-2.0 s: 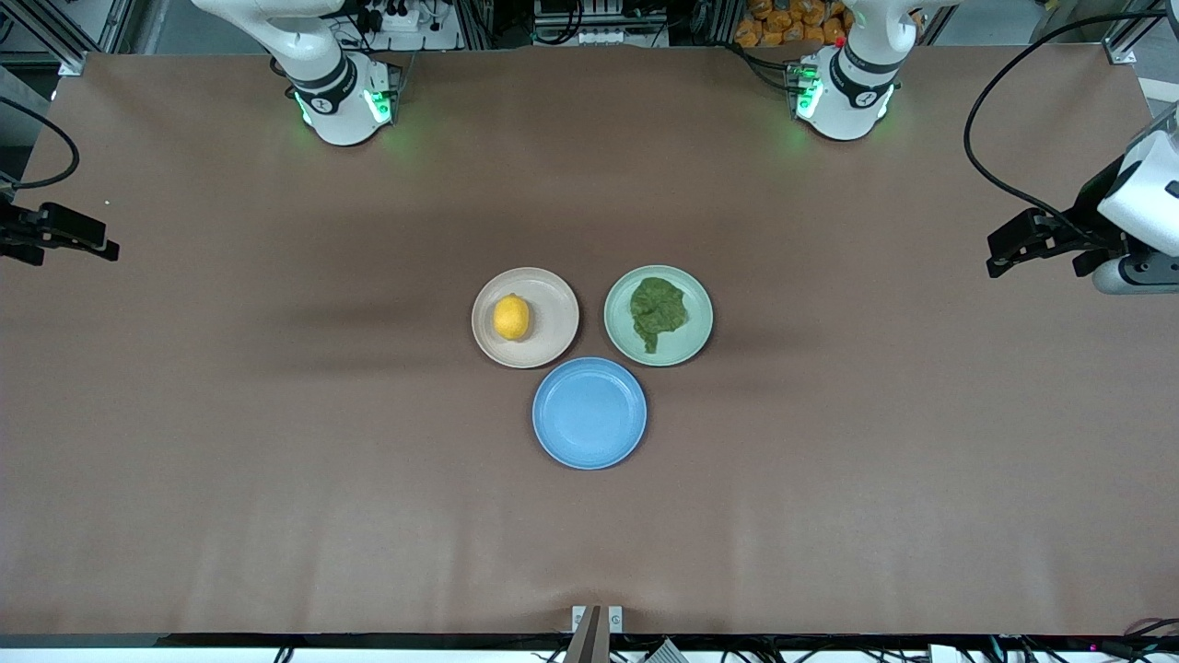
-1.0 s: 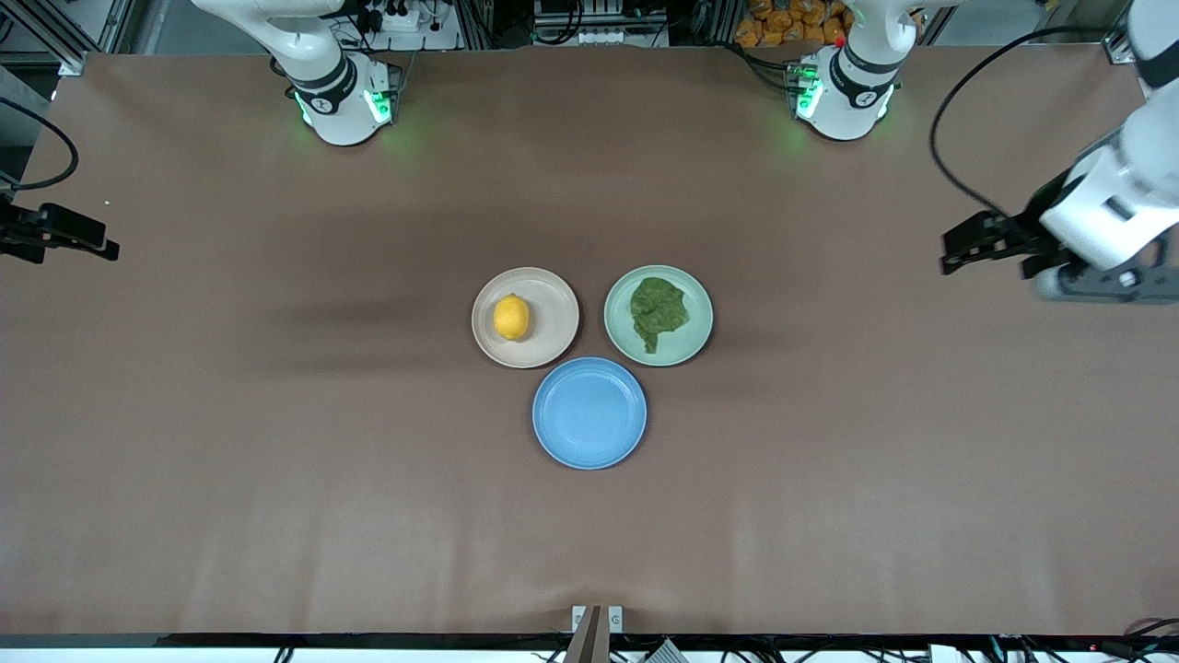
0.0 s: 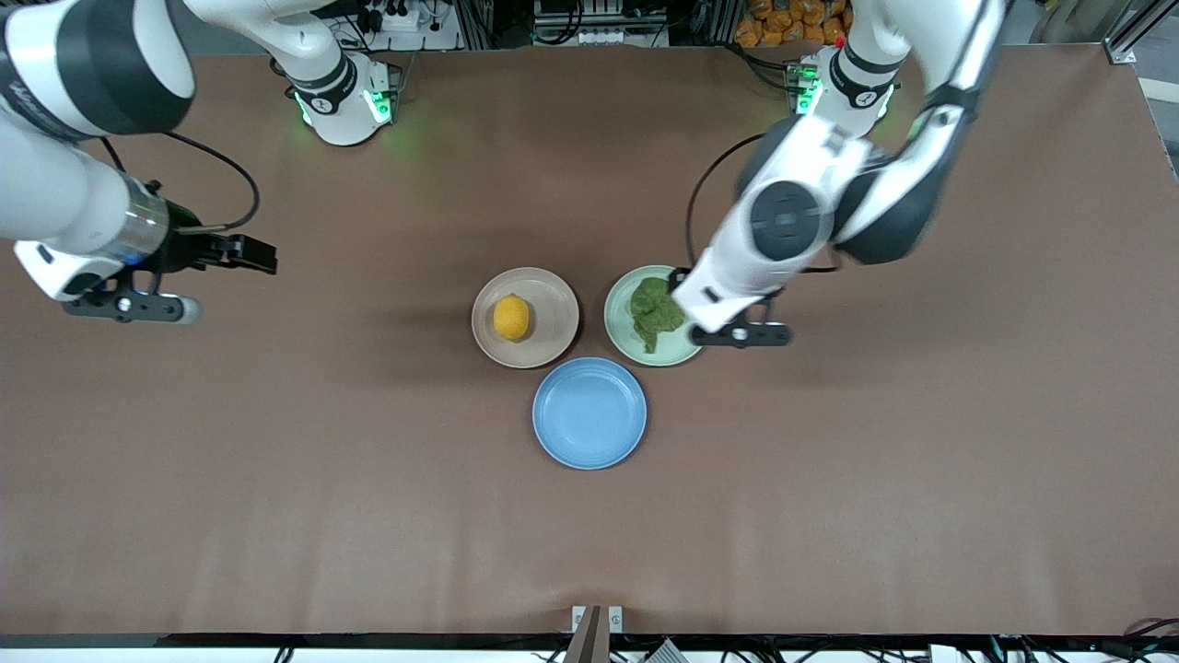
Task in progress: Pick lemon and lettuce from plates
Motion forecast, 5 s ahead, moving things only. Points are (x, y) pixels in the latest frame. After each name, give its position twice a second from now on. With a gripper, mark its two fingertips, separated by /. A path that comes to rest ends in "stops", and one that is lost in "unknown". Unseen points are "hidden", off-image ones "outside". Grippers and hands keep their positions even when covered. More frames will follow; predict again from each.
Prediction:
green lettuce leaf: (658, 311) (658, 311) (658, 311) (658, 311) (658, 311) (658, 311) (658, 311) hidden (819, 374) (871, 385) (872, 393)
robot's left gripper: (687, 293)/(746, 293) (632, 300)/(682, 294) (625, 312)/(671, 304) (628, 313)/(672, 305) (637, 316)/(664, 310) (649, 315)/(651, 314) (648, 320)/(650, 320) (704, 339)/(706, 338) (817, 372)/(819, 371) (872, 382)/(874, 382) (869, 396)/(871, 396)
robot's right gripper: (208, 263)/(273, 267) (276, 279)/(338, 286) (337, 298)/(394, 309) (402, 318)/(454, 333) (436, 323)/(484, 339) (466, 324)/(511, 342) (477, 327)/(520, 344) (482, 326)/(525, 343) (486, 319)/(528, 334) stops

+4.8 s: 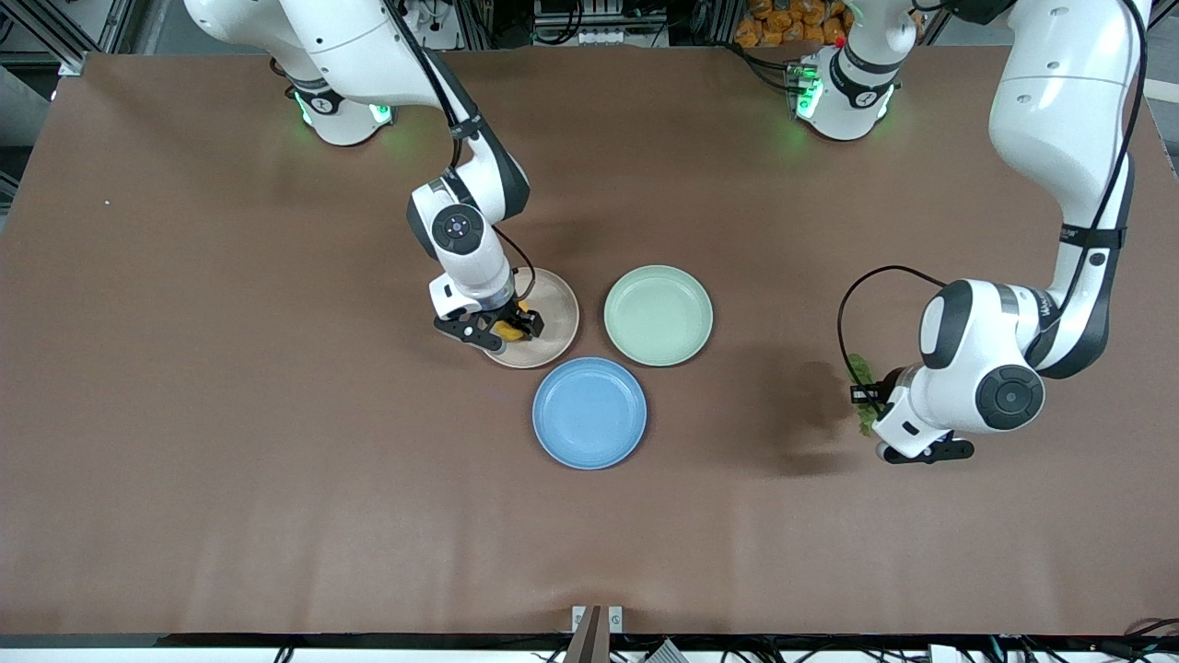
yellow lemon: (512, 319) (502, 322) (491, 324) (463, 324) (392, 298) (305, 281) (218, 264) (196, 275) (195, 296) (218, 304) (240, 307)
robot's left gripper: (870, 391)/(872, 391) (858, 404)/(880, 402) (874, 420)/(926, 412) (906, 427)/(966, 420) (946, 400)/(1017, 397) (958, 356)/(1034, 352) (980, 318)/(1060, 312) (987, 282)/(1071, 276) (981, 245)/(1064, 240) (977, 229)/(1060, 224) (952, 224)/(1029, 224)
robot's right gripper: (491, 321)/(530, 335) (496, 326)/(522, 337) (480, 328)/(507, 341) (455, 331)/(483, 344) (385, 306)/(417, 316) (308, 281)/(341, 289) (221, 277)/(260, 276) (165, 285)/(204, 282) (191, 314)/(228, 311) (215, 319)/(249, 317) (237, 320)/(269, 318)

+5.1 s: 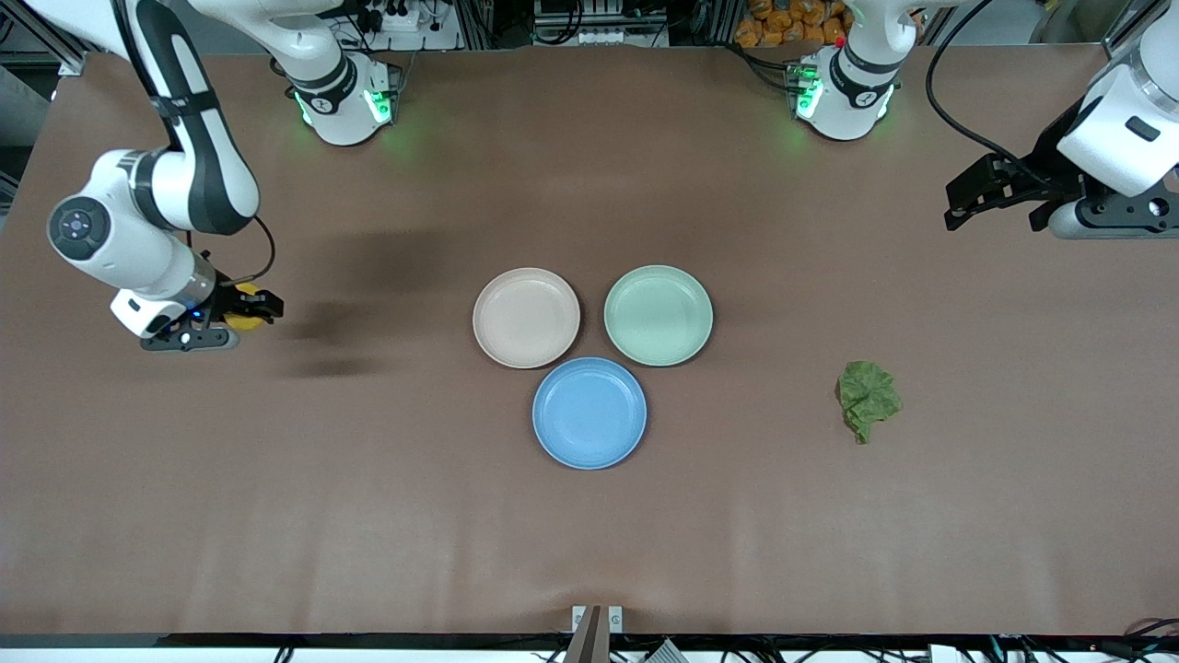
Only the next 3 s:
yellow lemon: (245, 308) (255, 316) (264, 325) (271, 332) stops
robot's left gripper: (950, 224)/(1028, 224) (958, 226)/(1036, 225) (982, 228)/(1062, 222) (979, 224)/(1058, 219) stops
robot's right gripper: (240, 322)/(272, 320) (257, 333)/(287, 331) (258, 338)/(288, 337) (257, 341)/(295, 339) (249, 344)/(296, 342) (240, 346)/(287, 345) (214, 346)/(265, 345)

